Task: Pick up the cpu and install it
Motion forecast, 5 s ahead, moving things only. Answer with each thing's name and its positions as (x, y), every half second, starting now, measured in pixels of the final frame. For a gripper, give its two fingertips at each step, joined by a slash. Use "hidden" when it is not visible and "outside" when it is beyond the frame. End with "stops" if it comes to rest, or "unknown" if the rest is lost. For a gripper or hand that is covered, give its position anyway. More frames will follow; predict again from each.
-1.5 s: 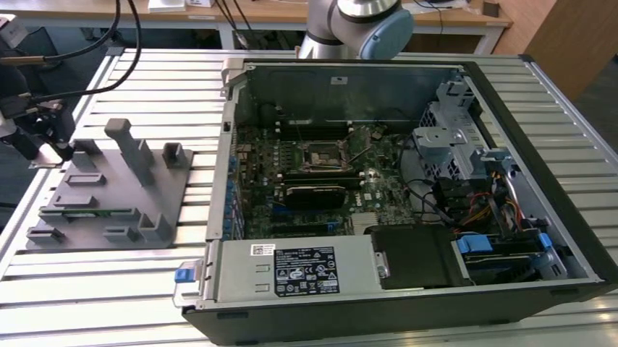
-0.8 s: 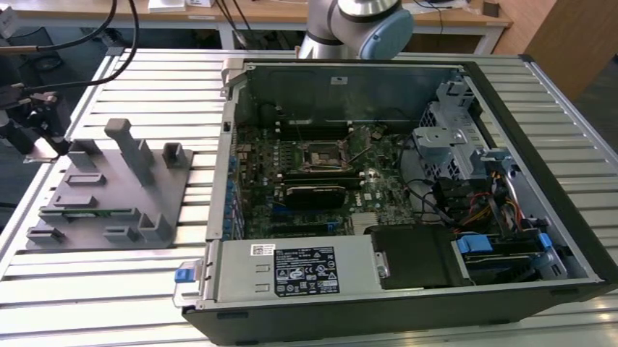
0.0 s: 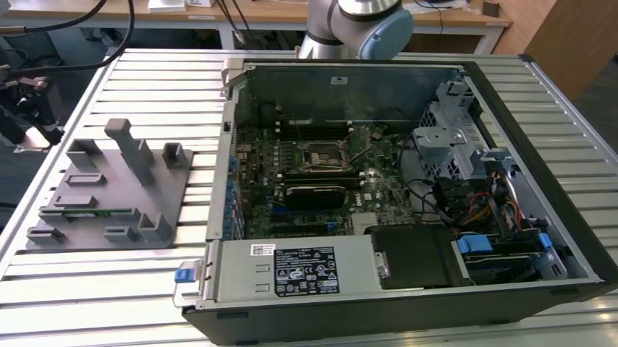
silver CPU: (30, 140) (28, 137) (26, 135) (24, 132) (22, 129) (20, 126) (19, 123) (17, 120) (17, 116) (16, 113) (14, 110)
gripper: (62, 147)/(32, 147) (59, 143)/(28, 143) (58, 141)/(27, 141) (57, 140)/(26, 139) (57, 137)/(25, 137) (55, 135)/(24, 134) (54, 132)/(22, 131) (53, 129)/(21, 128) (52, 126)/(20, 126) (51, 124)/(19, 123) (50, 121)/(17, 120)

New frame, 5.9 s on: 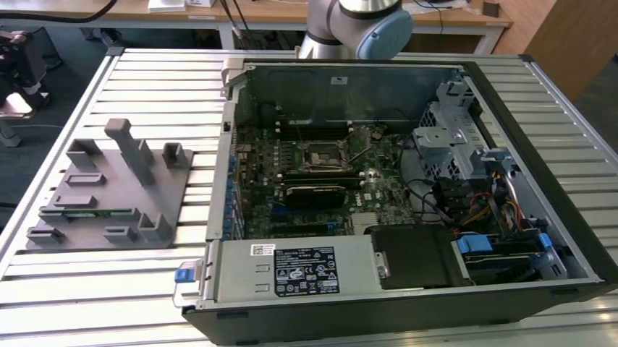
silver CPU: (13, 105) (12, 102) (10, 98) (8, 94) (4, 90) (2, 85) (0, 80) (0, 74) (0, 69) (0, 65) (0, 63)
gripper: (47, 116)/(15, 115) (46, 113)/(14, 112) (45, 110)/(12, 109) (43, 106)/(10, 105) (40, 101)/(6, 101) (37, 97)/(3, 96) (34, 92)/outside (31, 87)/outside (26, 80)/outside (21, 74)/outside (21, 74)/outside

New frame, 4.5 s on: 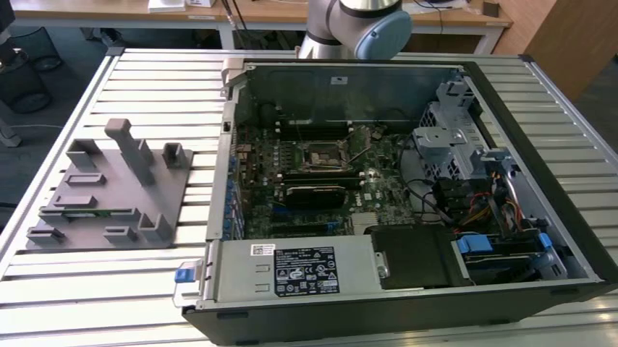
silver CPU: (0, 65) (0, 63) (0, 62) (1, 61) (4, 60) (7, 60) (10, 60) (17, 60) (24, 60) (30, 60) (37, 60)
gripper: (21, 74)/outside (21, 74)/outside (24, 74)/outside (30, 74)/outside (35, 74)/outside (41, 73)/(5, 72) (47, 73)/(11, 72) (54, 73)/(18, 72) (60, 73)/(24, 72) (66, 73)/(31, 72) (72, 73)/(37, 72)

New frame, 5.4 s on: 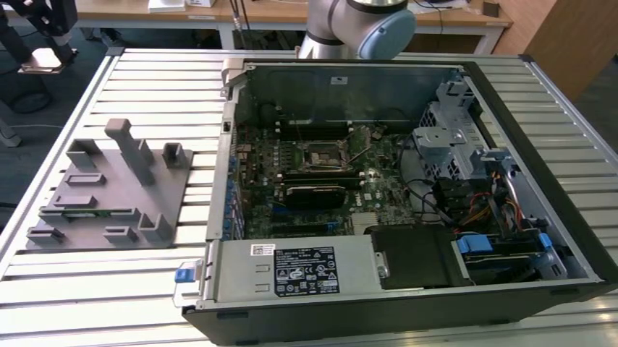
silver CPU: (43, 60) (52, 60) (60, 60) (66, 60) (73, 60) (79, 60) (85, 60) (90, 60) (95, 60) (101, 60) (107, 60)
gripper: (77, 73)/(41, 72) (85, 73)/(49, 72) (94, 73)/(58, 72) (100, 73)/(65, 72) (106, 73)/(70, 72) (110, 73)/(75, 72) (115, 73)/(80, 72) (120, 73)/(85, 72) (125, 73)/(90, 72) (130, 73)/(96, 72) (136, 73)/(101, 72)

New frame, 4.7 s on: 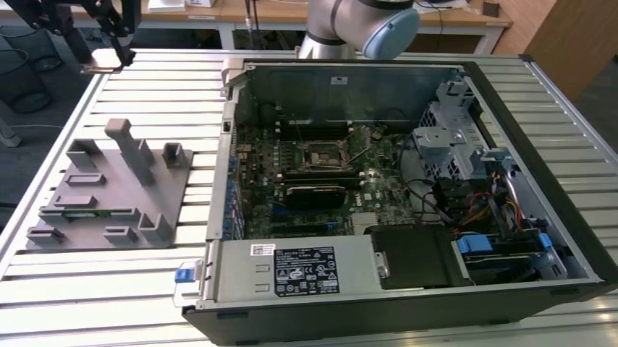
silver CPU: (103, 60) (110, 60) (117, 60) (125, 60) (133, 60) (141, 60) (147, 60) (154, 60) (160, 60) (167, 60) (175, 60)
gripper: (133, 73)/(98, 72) (138, 73)/(104, 72) (144, 73)/(110, 72) (153, 73)/(118, 72) (161, 73)/(127, 72) (167, 73)/(133, 72) (173, 73)/(139, 72) (179, 73)/(145, 72) (185, 73)/(151, 72) (191, 73)/(157, 72) (200, 73)/(166, 71)

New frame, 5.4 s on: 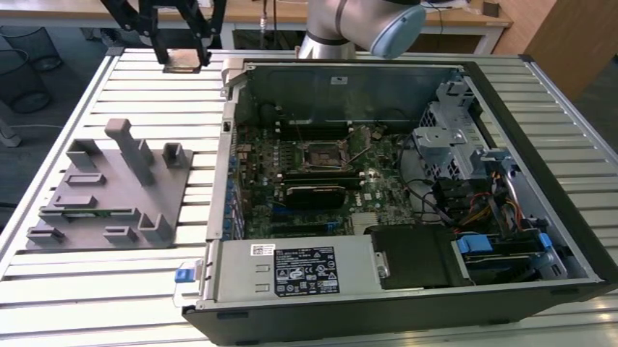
silver CPU: (182, 60) (191, 60) (198, 61) (206, 61) (217, 61) (234, 61) (248, 61) (259, 62) (264, 62) (269, 62) (272, 62)
gripper: (207, 72)/(173, 71) (214, 72)/(180, 71) (221, 72)/(188, 71) (228, 72)/(195, 71) (239, 72)/(206, 71) (255, 73)/(223, 71) (270, 73)/(238, 72) (278, 73)/(246, 72) (282, 74)/(250, 73) (287, 74)/(255, 73) (290, 74)/(258, 73)

